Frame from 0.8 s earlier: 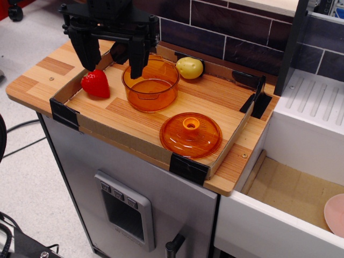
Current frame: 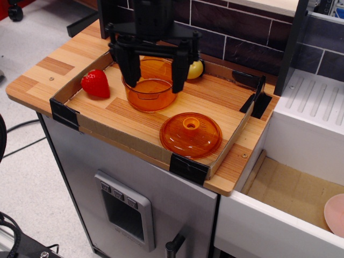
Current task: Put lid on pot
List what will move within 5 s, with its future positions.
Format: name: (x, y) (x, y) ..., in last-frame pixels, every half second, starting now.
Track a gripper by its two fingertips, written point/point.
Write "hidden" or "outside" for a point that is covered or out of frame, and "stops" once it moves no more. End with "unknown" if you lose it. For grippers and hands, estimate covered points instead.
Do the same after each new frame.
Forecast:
orange transparent lid: (191, 135) (191, 135) (191, 135) (191, 135) (192, 135) (194, 121) (181, 100) (163, 79) (151, 68) (146, 66) (146, 70)
black robot gripper: (132, 87)/(177, 92) (162, 103)/(205, 108) (170, 133)/(213, 138) (170, 134)/(211, 139) (177, 132)/(205, 136) (183, 116)/(205, 118) (169, 95)/(191, 96) (151, 74)/(172, 74) (139, 63)/(161, 62) (135, 61)/(156, 60) (133, 65)/(160, 63)

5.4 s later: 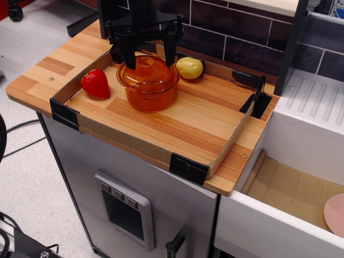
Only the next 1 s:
black robot gripper: (131, 69)/(170, 66) (132, 58)/(171, 54) (130, 51)/(170, 48)

